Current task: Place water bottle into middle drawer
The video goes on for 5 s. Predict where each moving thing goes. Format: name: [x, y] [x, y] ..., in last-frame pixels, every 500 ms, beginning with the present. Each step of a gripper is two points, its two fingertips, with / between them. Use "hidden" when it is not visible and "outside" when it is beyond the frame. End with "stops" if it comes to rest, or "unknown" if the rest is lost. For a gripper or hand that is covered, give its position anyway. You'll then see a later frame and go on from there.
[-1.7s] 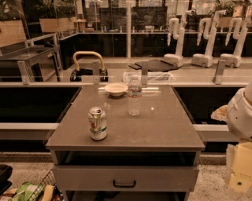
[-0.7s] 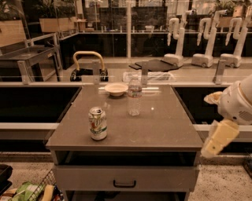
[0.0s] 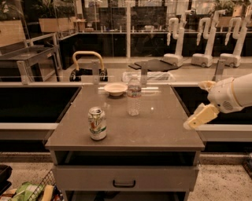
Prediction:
clear plastic water bottle: [135, 95] [135, 95] [135, 95] [135, 95] [135, 95] [135, 95] [135, 95] [135, 94] [137, 91] [139, 88] [162, 73]
robot gripper with yellow fingers: [185, 126]/[199, 84] [178, 122]/[194, 84] [164, 116]/[181, 83] [149, 108]/[167, 81] [139, 99]/[159, 77] [135, 97]/[154, 79] [130, 95]/[149, 81] [128, 93]/[145, 81] [130, 89]/[144, 79] [132, 85]/[142, 77] [153, 69]/[163, 61]

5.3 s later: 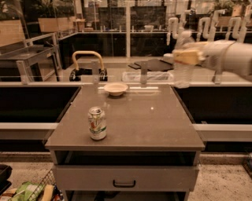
clear plastic water bottle: [184, 60] [205, 65] [195, 114] [183, 156] [177, 167] [171, 178] [156, 196] [144, 199] hidden hidden hidden
robot gripper with yellow fingers: [174, 55]/[184, 46] [191, 60]/[207, 47] [182, 111]/[196, 95] [171, 153]/[184, 137] [166, 164]/[179, 148] [161, 175]/[173, 159] [147, 199]/[159, 185] outside outside outside outside

